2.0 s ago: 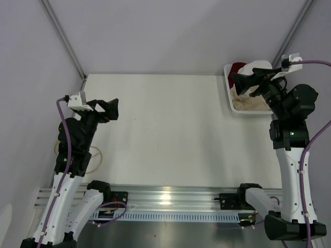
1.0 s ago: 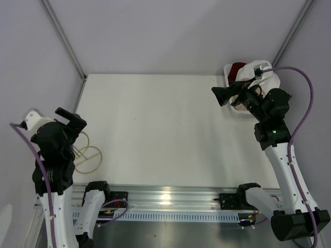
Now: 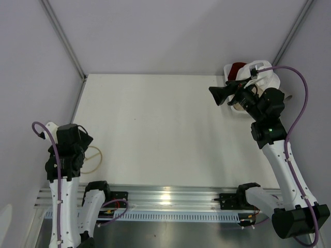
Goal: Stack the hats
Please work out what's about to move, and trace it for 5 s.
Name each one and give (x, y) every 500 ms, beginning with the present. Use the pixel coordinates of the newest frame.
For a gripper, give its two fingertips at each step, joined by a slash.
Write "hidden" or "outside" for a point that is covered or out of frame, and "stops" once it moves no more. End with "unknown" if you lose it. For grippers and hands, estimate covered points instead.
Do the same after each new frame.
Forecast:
gold wire hat stand: (79, 152) (75, 152) (118, 129) (165, 130) (180, 138) stops
beige bucket hat: (250, 96) (250, 96) (250, 96) (250, 96) (250, 96) (250, 96) (250, 96) (249, 95) (231, 85) (181, 82) (167, 90)
robot's left gripper: (73, 151)/(84, 137) (75, 142)/(75, 142) (109, 121)/(109, 121) (166, 116)/(166, 116) (182, 133)/(182, 133) (175, 130)/(187, 135) (156, 123)/(173, 130) (132, 134)/(150, 136) (135, 127)/(154, 129) (138, 92)/(157, 99) (143, 91)/(161, 100)
robot's right gripper: (210, 87)/(226, 82) (211, 86)/(227, 82) (218, 81)/(235, 80) (265, 76)/(283, 87) (248, 78)/(265, 84) (226, 81)/(242, 84) (230, 85)/(243, 87) (235, 87)/(235, 87) (227, 66)/(227, 66) (188, 58)/(188, 58) (175, 71)/(175, 71)

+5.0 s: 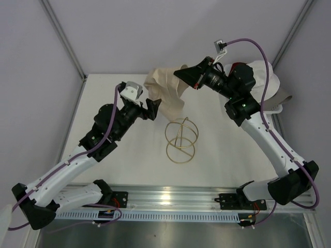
beige bucket hat: (167, 91) (172, 93) (164, 91) (165, 98) (178, 119) (175, 120) (180, 128) (176, 119) (178, 128) (181, 131) (187, 134)
robot's left gripper: (144, 91)/(161, 99) (155, 92)/(162, 95) (149, 91)/(149, 91) (152, 110)/(152, 110) (166, 122)/(166, 122) (159, 120)/(159, 120) (165, 124)/(165, 124) (158, 114)/(158, 114) (165, 129)/(165, 129) (170, 127)/(170, 127) (176, 122)/(181, 127)
robot's right gripper: (175, 72)/(175, 72) (174, 75)/(174, 75) (179, 76)/(179, 76) (190, 99)/(190, 99) (205, 110)/(205, 110) (200, 113)/(200, 113) (204, 130)/(204, 130) (204, 113)/(204, 113) (208, 123)/(208, 123) (206, 123)/(206, 123) (214, 129)/(214, 129)

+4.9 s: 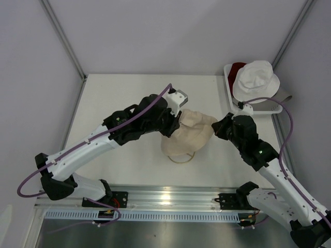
beige bucket hat: (188, 133) (186, 137) (184, 140) stops
robot's left gripper: (177, 124)/(179, 126) (158, 119)/(177, 126) (150, 141)/(161, 133) (158, 144)/(165, 134) (161, 149)/(169, 143) (169, 148)/(172, 147) (161, 143)/(167, 142) (134, 139)/(151, 138) (130, 146)/(147, 145) (130, 146)/(147, 146) (137, 140)/(155, 140)
robot's right gripper: (214, 124)/(214, 124) (214, 137)/(214, 137) (208, 139)/(208, 139) (208, 139)/(208, 139) (208, 139)/(208, 139) (205, 137)/(205, 137) (221, 100)/(237, 106) (246, 92)/(261, 102) (266, 72)/(279, 82) (268, 81)/(268, 81) (261, 63)/(261, 63)

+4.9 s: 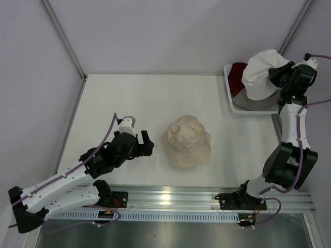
white bucket hat: (265, 74) (220, 85) (194, 115) (191, 124) (188, 133) (186, 138) (186, 138) (186, 139) (187, 139) (186, 143) (184, 146)
robot's left gripper: (135, 143)/(152, 143) (133, 136)/(150, 134) (117, 136)/(135, 132) (124, 137)/(140, 134) (143, 137)/(156, 133) (149, 135)/(157, 127) (161, 135)/(167, 127) (163, 134)/(167, 126) (165, 132)/(166, 131) (160, 134)/(160, 134) (161, 143)/(161, 143)
robot's right gripper: (270, 70)/(270, 70) (225, 69)/(225, 69) (207, 102)/(207, 102) (202, 119)/(202, 119) (201, 129)/(208, 131) (214, 122)/(224, 128) (210, 123)/(215, 128) (209, 129)/(209, 129) (208, 132)/(208, 132) (210, 134)/(210, 134) (211, 141)/(211, 141)

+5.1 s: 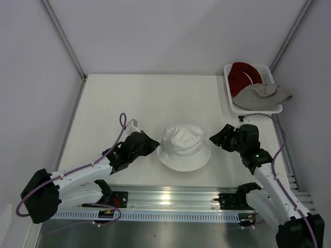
grey bucket hat: (261, 97) (261, 97) (261, 97) (261, 98) (260, 98) (229, 59) (185, 95) (177, 127) (180, 127) (187, 125) (189, 125)
robot's left gripper: (157, 143)/(158, 143) (128, 132)/(142, 125) (120, 145)/(135, 138) (116, 145)/(131, 138) (116, 146)/(131, 138) (119, 139)/(135, 132) (118, 130)/(133, 124) (128, 138)/(142, 133) (148, 139)/(154, 133) (153, 137)/(154, 131) (163, 136)/(165, 129)
robot's right gripper: (210, 138)/(216, 141) (242, 87)/(258, 97) (266, 72)/(281, 83) (261, 86)/(274, 94) (263, 88)/(263, 88) (238, 51)/(238, 51) (191, 84)/(191, 84) (182, 119)/(182, 119) (187, 121)/(188, 120) (200, 118)/(200, 118) (198, 118)/(198, 118)

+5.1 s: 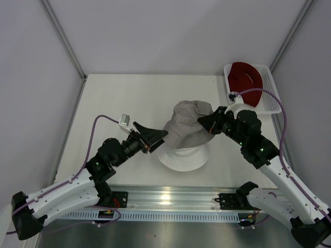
white bucket hat: (183, 146) (183, 146) (183, 146) (184, 147) (187, 151) (189, 153) (190, 154) (191, 154) (190, 153) (187, 149) (185, 145)
grey bucket hat: (189, 126) (186, 125) (184, 129) (183, 134) (187, 140) (190, 143) (190, 146) (191, 150) (189, 151) (187, 147) (185, 143)
robot's left gripper: (165, 138)/(167, 131) (162, 128)/(163, 128) (155, 131)/(155, 131) (162, 143)/(162, 143) (167, 149)/(167, 149) (172, 154)/(172, 154) (167, 156)/(167, 156) (173, 165)/(173, 165) (170, 166)/(171, 166) (141, 150)/(151, 147) (141, 144)/(153, 139)
robot's right gripper: (199, 119)/(199, 119) (197, 120)/(197, 120) (195, 117)/(209, 116) (212, 115)/(225, 122) (212, 131)/(220, 141) (211, 138)/(213, 143) (215, 143)/(215, 143) (214, 151)/(214, 151) (211, 145)/(211, 145) (204, 131)/(208, 132) (235, 87)/(251, 96)

